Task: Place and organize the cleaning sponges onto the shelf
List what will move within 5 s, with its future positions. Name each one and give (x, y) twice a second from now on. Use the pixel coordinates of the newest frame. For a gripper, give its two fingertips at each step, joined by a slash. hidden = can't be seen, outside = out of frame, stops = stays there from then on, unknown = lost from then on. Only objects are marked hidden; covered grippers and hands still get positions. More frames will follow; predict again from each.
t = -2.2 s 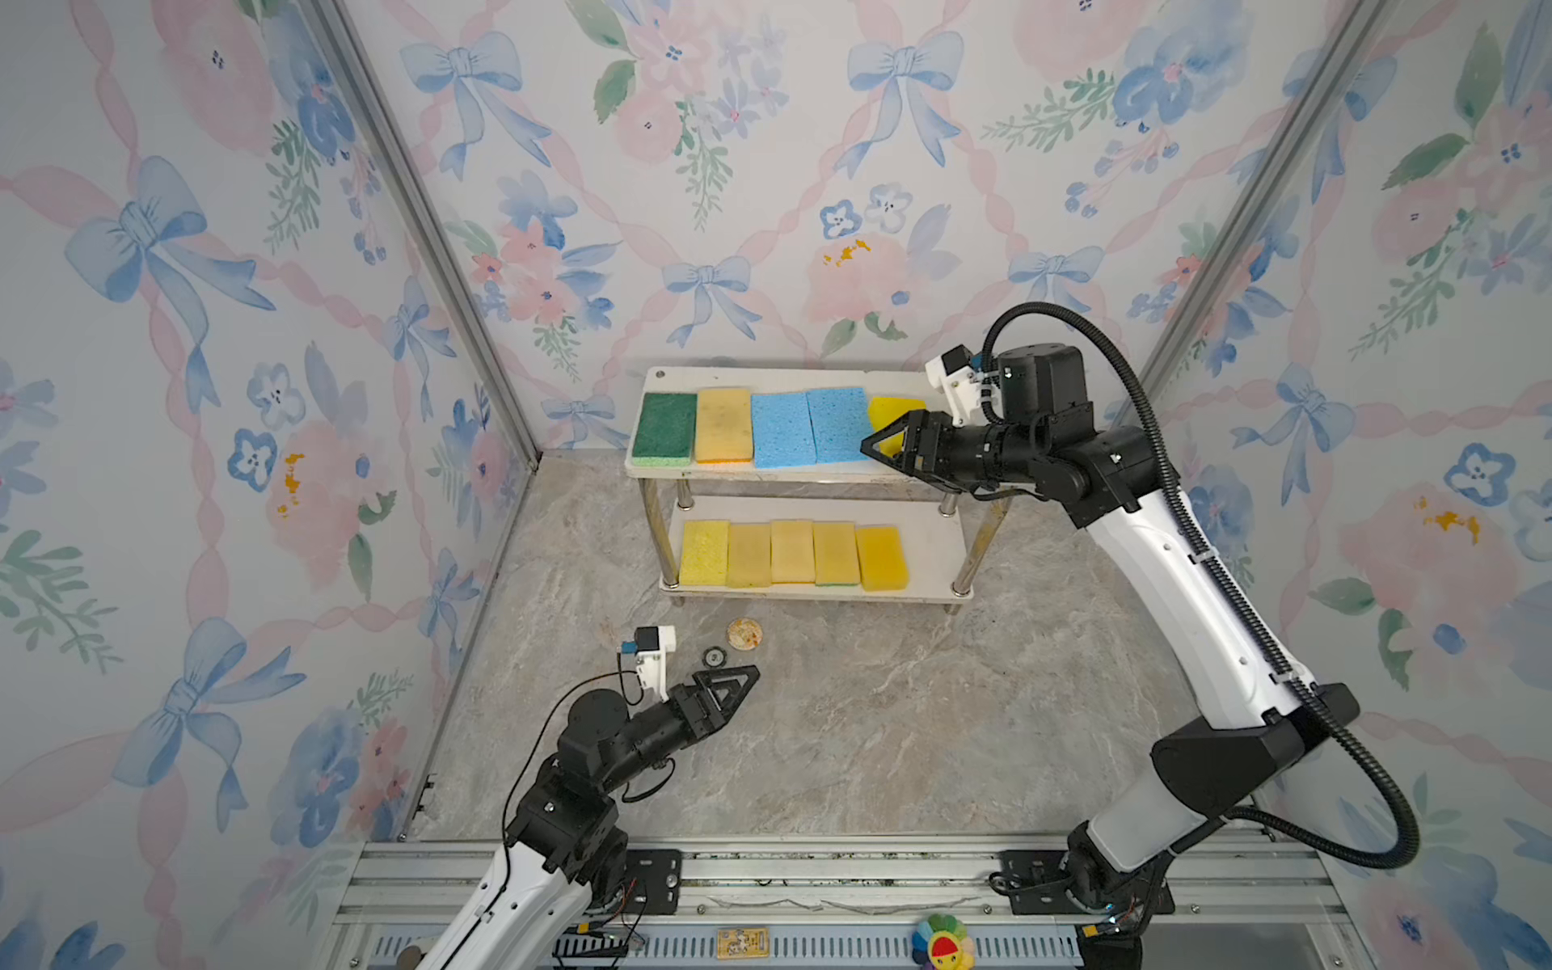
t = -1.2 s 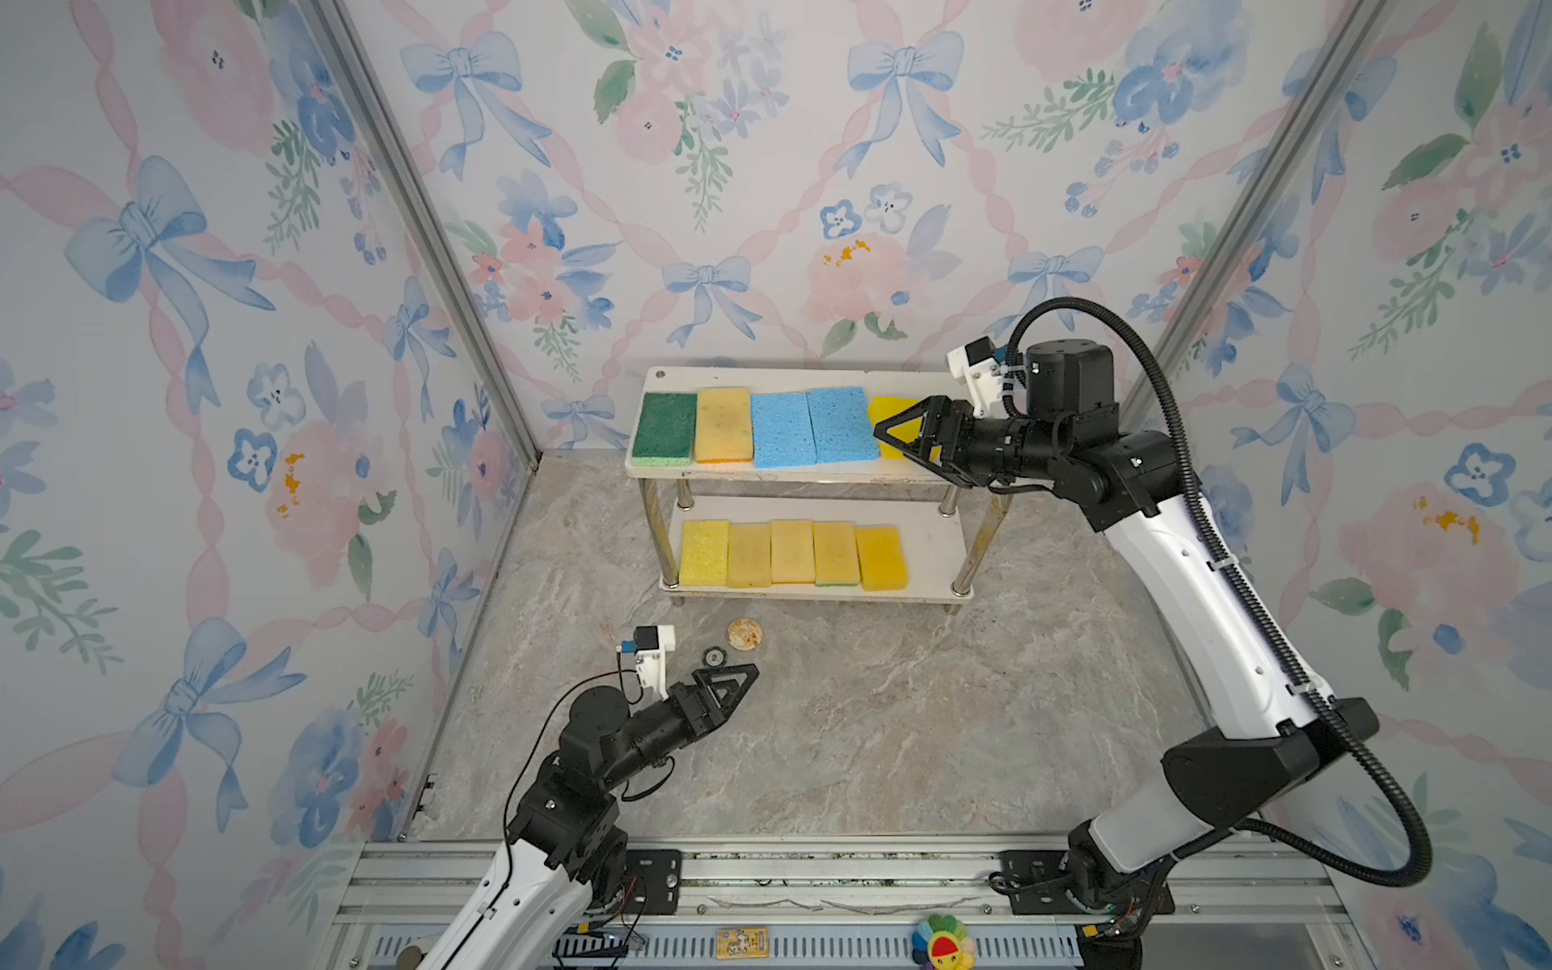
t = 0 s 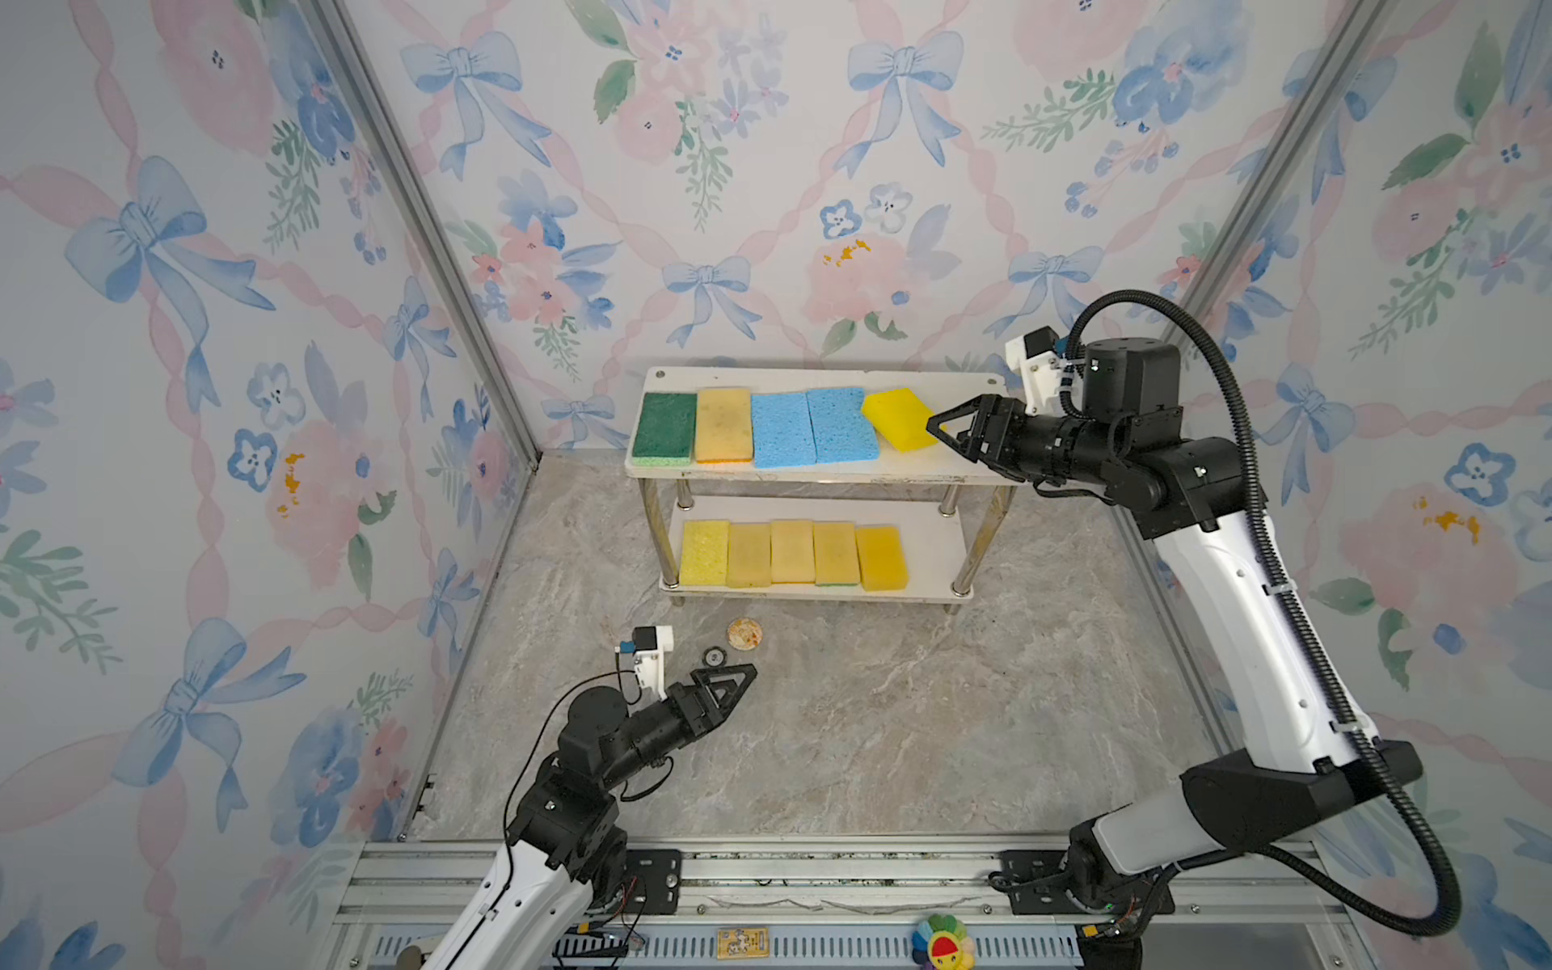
yellow sponge: (900, 420) (902, 420) (902, 422) (929, 423) (933, 428) (924, 436) (922, 436) (920, 436) (914, 436) (907, 433) (900, 429)
robot's right gripper: (930, 423)/(958, 437) (926, 414)/(947, 425) (926, 422)/(932, 426) (961, 423)/(963, 425) (944, 424)/(964, 440) (929, 409)/(953, 428) (930, 420)/(954, 439) (943, 424)/(967, 444) (924, 433)/(947, 451) (913, 431)/(936, 449) (911, 424)/(935, 441)

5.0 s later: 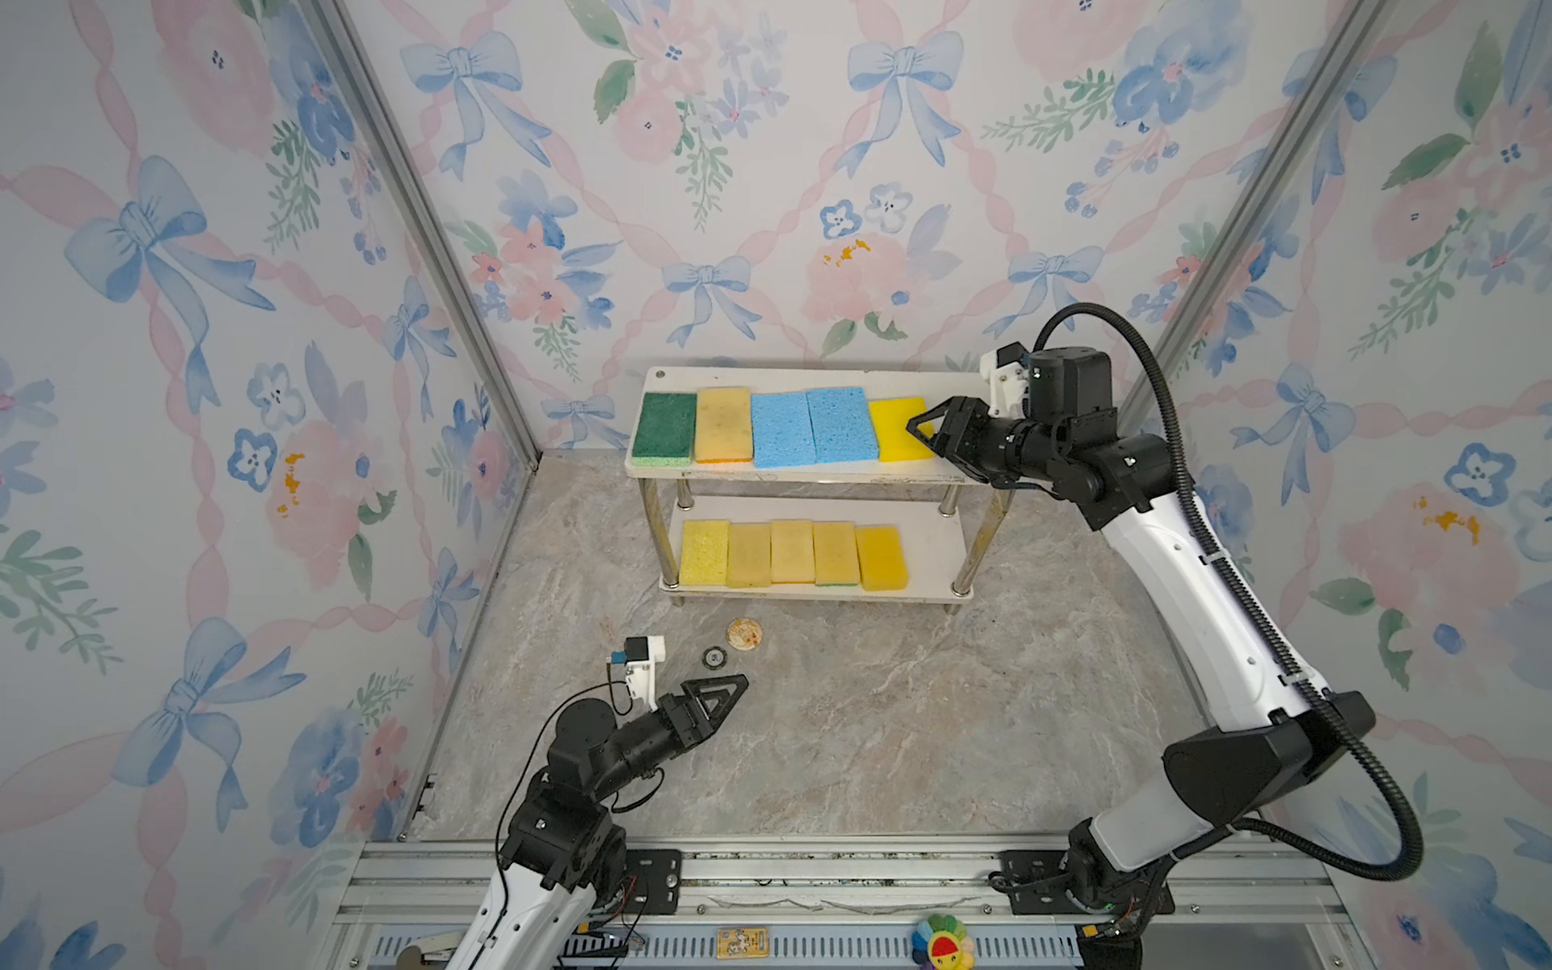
robot's left gripper: (727, 695)/(745, 681) (727, 695)/(744, 680) (727, 694)/(744, 680) (722, 687)/(742, 674) (677, 644)/(717, 633) (614, 625)/(674, 607) (595, 584)/(663, 569) (573, 578)/(640, 561) (586, 585)/(650, 577) (602, 586)/(664, 584) (609, 586)/(671, 588)
robot's right gripper: (911, 424)/(935, 441) (904, 425)/(929, 443) (926, 426)/(956, 448) (957, 472)/(991, 488) (988, 554)/(1042, 560) (984, 567)/(1043, 562) (981, 558)/(1041, 556) (982, 573)/(1040, 568) (984, 573)/(1040, 569) (980, 577)/(1035, 571) (982, 593)/(1037, 586)

